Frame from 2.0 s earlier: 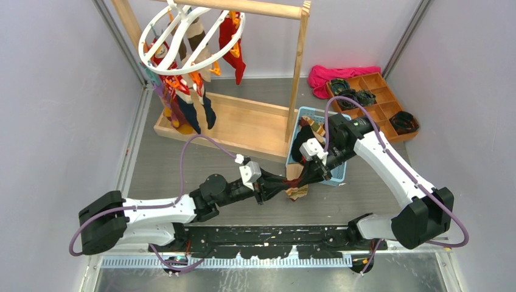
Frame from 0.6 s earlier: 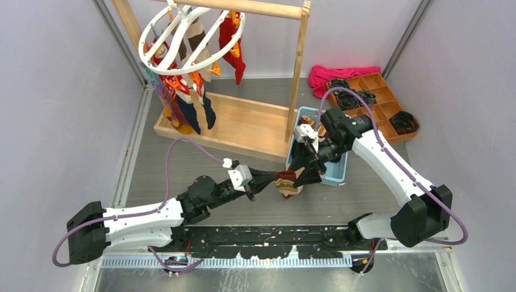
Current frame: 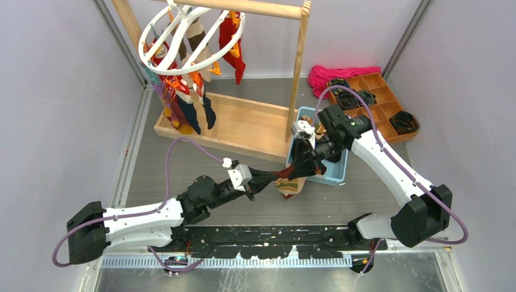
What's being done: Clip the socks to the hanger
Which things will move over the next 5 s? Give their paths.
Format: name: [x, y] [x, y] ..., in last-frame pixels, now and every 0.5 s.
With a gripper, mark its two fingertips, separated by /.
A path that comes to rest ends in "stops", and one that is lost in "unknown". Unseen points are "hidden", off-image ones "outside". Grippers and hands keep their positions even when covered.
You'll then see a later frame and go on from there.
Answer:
striped tan sock with maroon cuff: [290, 182] [290, 182] [289, 180] [289, 179] [289, 178] [289, 179] [289, 178] [277, 175] [250, 174] [245, 160] [242, 145]
robot's left gripper: [277, 173]/[278, 174] [274, 171]/[277, 176] [249, 162]/[263, 182] [251, 170]/[263, 192] [269, 170]/[277, 185] [276, 170]/[281, 180] [281, 173]/[282, 174] [264, 167]/[265, 169] [247, 156]/[247, 157] [241, 145]/[242, 146] [237, 130]/[238, 131]
robot's right gripper: [288, 178]/[286, 175] [287, 176]/[286, 175] [286, 173]/[286, 173] [285, 171]/[285, 170] [284, 170]/[284, 169] [284, 170]/[284, 169] [284, 170]/[284, 169] [289, 177]/[285, 162] [295, 155]/[293, 130] [276, 137]/[273, 109] [244, 109]/[247, 83]

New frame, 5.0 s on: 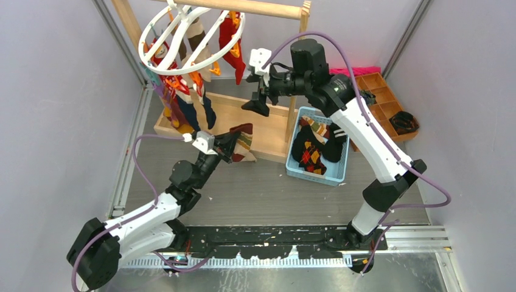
striped tan sock with maroon cuff: [242, 144] [239, 141] [237, 138] [235, 136] [235, 136] [235, 136] [232, 130] [230, 123] [228, 119] [227, 116] [227, 115]
robot's left gripper: [237, 129]/[238, 130] [231, 122]/[233, 123] [229, 121]/[230, 121] [228, 121]/[229, 122] [228, 121]/[229, 121] [228, 121]/[229, 122] [226, 118]/[227, 118] [219, 106]/[220, 106] [216, 102]/[217, 102] stops
robot's right gripper: [241, 107]/[245, 81] [218, 84]/[227, 61] [210, 83]/[221, 62] [207, 81]/[218, 63] [204, 73]/[215, 57] [206, 68]/[211, 62] [205, 70]/[207, 66] [206, 74]/[208, 70] stops

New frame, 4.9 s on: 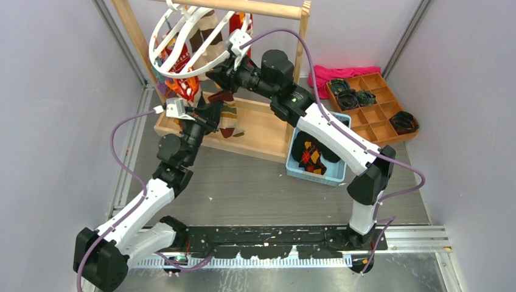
striped tan sock with maroon cuff: [227, 115] [227, 112] [227, 112] [229, 113] [228, 111] [227, 109] [228, 110] [226, 109] [223, 112] [217, 105] [214, 104]
robot's left gripper: [219, 100]/[219, 100] [218, 95]/[219, 95] [217, 94]/[218, 94] [220, 96]/[221, 96] [219, 91]/[220, 91] [217, 89]/[218, 89] [217, 88]/[217, 88] [215, 88]/[216, 87] [211, 89]/[215, 87] [201, 100]/[208, 99] [200, 128]/[212, 132]
robot's right gripper: [206, 74]/[209, 71] [206, 74]/[209, 71] [206, 74]/[209, 71] [205, 72]/[207, 69] [205, 73]/[207, 69] [205, 73]/[207, 70] [205, 74]/[208, 70] [201, 83]/[208, 73] [202, 92]/[214, 74] [221, 103]/[233, 80] [257, 121]/[265, 97]

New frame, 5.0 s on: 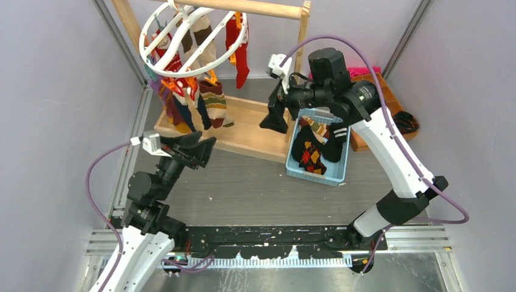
striped tan sock with maroon cuff: [315, 128] [315, 128] [315, 128] [315, 128] [315, 128] [315, 128] [316, 126] [317, 124] [318, 131] [310, 144] [297, 167]
robot's left gripper: [202, 131]/[214, 135] [216, 150]/[229, 157] [216, 151]/[228, 158] [218, 149]/[229, 153] [217, 148]/[229, 152] [217, 148]/[229, 152] [218, 148]/[229, 153] [226, 150]/[236, 157] [240, 152]/[248, 162] [241, 146]/[247, 152] [259, 157]/[264, 155]
robot's right gripper: [261, 124]/[269, 99] [312, 145]/[325, 124] [318, 142]/[330, 139] [314, 133]/[321, 131] [318, 131]/[322, 130] [319, 134]/[325, 133] [321, 126]/[322, 126] [325, 116]/[326, 115] [335, 110]/[335, 110] [323, 130]/[323, 130] [302, 161]/[302, 161]

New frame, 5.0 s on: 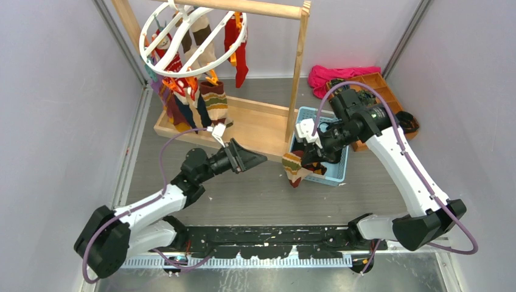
striped tan sock with maroon cuff: [296, 169] [295, 169] [296, 169] [293, 168] [290, 167] [287, 166] [288, 165] [288, 164] [287, 162] stops
robot's left gripper: [261, 158]/[266, 156] [280, 162]/[283, 160] [287, 162]/[288, 162] [288, 168]/[289, 168] [283, 181]/[283, 182] [281, 168]/[281, 169] [283, 166]/[284, 167] [284, 164]/[285, 165] [282, 162]/[283, 163] stops
robot's right gripper: [301, 162]/[301, 162] [297, 169]/[297, 168] [297, 171]/[297, 171] [298, 171]/[297, 170] [299, 159]/[300, 145] [290, 155]/[293, 149] [285, 150]/[289, 151] [286, 150]/[286, 150] [286, 150]/[289, 152] [284, 151]/[285, 151] [288, 141]/[288, 141]

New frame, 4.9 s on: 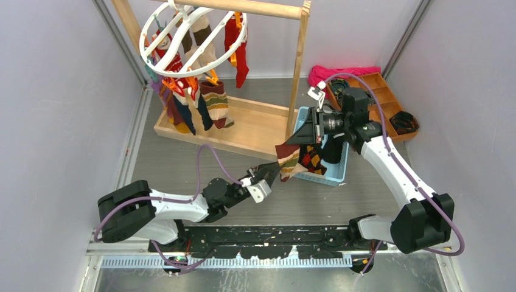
striped tan sock with maroon cuff: [289, 161] [300, 160] [303, 163] [304, 163] [301, 165] [282, 172] [266, 172] [249, 172] [240, 178] [240, 178] [244, 172]
robot's left gripper: [284, 160]/[286, 162] [272, 155]/[283, 171] [281, 158]/[288, 169] [290, 157]/[296, 165] [292, 159]/[293, 159] [265, 162]/[266, 163] [236, 145]/[237, 146] [237, 164]/[238, 165] [237, 164]/[238, 165] [237, 164]/[238, 165] [242, 156]/[243, 157]
robot's right gripper: [287, 142]/[287, 142] [293, 144]/[293, 143] [296, 148]/[296, 147] [296, 148]/[296, 147] [297, 150]/[296, 147] [306, 155]/[307, 136] [295, 145]/[295, 124] [304, 103]/[313, 88] [297, 95]/[307, 79] [297, 101]/[304, 85] [296, 132]/[296, 103]

